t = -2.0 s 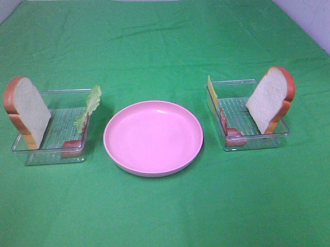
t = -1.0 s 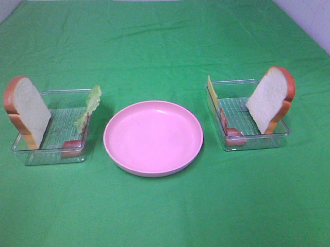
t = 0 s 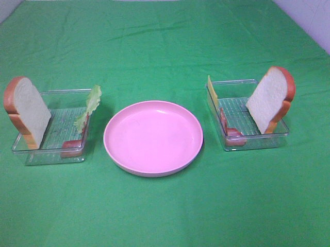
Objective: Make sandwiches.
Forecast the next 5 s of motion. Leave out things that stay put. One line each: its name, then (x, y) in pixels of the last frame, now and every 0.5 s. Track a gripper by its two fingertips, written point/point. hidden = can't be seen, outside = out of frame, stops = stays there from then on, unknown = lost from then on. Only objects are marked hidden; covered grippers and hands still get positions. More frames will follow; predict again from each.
white bread slice: (27, 112) (27, 112) (27, 112) (27, 112) (28, 112) (30, 108) (21, 89) (26, 73) (85, 69) (145, 66) (153, 92)
left gripper: outside outside outside outside (4, 100)/(28, 99) (13, 103)/(31, 104) (6, 83)/(16, 82) (10, 66)/(17, 65) (62, 64)/(74, 62) (114, 63)/(132, 58) (128, 89)/(144, 85)

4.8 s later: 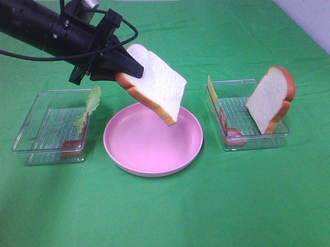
white bread slice: (152, 83) (155, 105) (158, 126) (160, 131) (158, 134) (157, 132) (156, 130) (153, 132) (150, 137) stops
left gripper: (125, 80)/(142, 76) (132, 101)/(147, 98) (137, 121)/(152, 118) (139, 127)/(154, 124) (131, 127)/(158, 118) (130, 120)/(157, 109) (131, 110)/(154, 99) (106, 92)/(132, 86) (72, 70)/(103, 70) (68, 88)/(102, 90) (73, 99)/(107, 101)

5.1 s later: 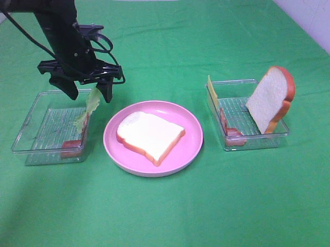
lettuce leaf: (89, 108) (86, 108) (85, 105) (86, 85) (123, 63) (152, 69) (155, 107) (147, 131) (144, 132) stops
left gripper: (74, 100)/(108, 102) (82, 100)/(98, 102) (87, 98)/(91, 99) (84, 76)/(88, 78) (117, 52)/(122, 53) (145, 57)/(150, 57) (150, 95)/(155, 95) (142, 120)/(147, 119) (132, 116)/(152, 116) (120, 96)/(152, 96) (105, 70)/(141, 70)

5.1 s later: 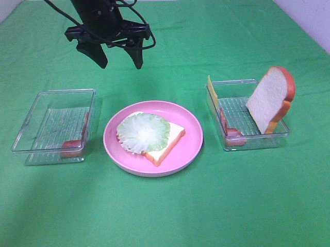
bacon strip: (77, 142) (77, 142) (77, 142) (77, 142) (77, 141) (80, 131) (108, 106) (163, 103) (160, 118) (150, 117) (148, 114)
left gripper: (104, 68)/(139, 69) (57, 70)/(99, 73) (27, 122)/(73, 126) (48, 131)/(86, 132) (66, 132)/(83, 133) (75, 123)/(80, 124) (100, 101)/(105, 101) (147, 98)/(152, 97) (143, 115)/(148, 114) (129, 112)/(133, 111) (127, 108)/(131, 107)

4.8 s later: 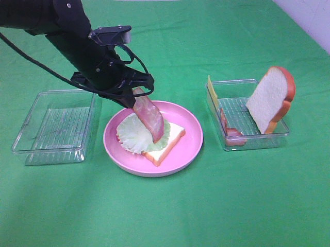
bacon strip: (149, 114) (146, 114) (144, 117) (140, 119) (137, 120) stops
left gripper: (129, 108)/(133, 107) (125, 107)/(129, 107) (128, 109)/(133, 108) (120, 98)/(148, 99) (76, 58)/(127, 67) (23, 13)/(82, 30) outside outside outside outside outside

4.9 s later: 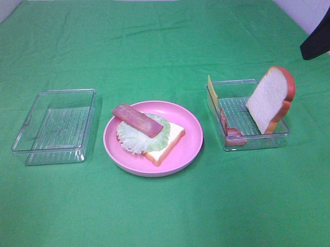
bacon strip: (230, 131) (230, 131) (230, 131) (230, 131) (226, 120) (197, 84) (132, 95) (116, 116) (135, 127) (153, 136) (153, 136)
right gripper: (303, 57)/(329, 61) (252, 87)/(280, 88) (215, 113)/(242, 111) (217, 124)/(236, 121) (222, 111)/(226, 112) (201, 70)/(205, 73) (136, 75)/(139, 79) (123, 100)/(127, 104) (148, 115)/(160, 116) (177, 108)/(202, 104) (195, 83)/(227, 75)

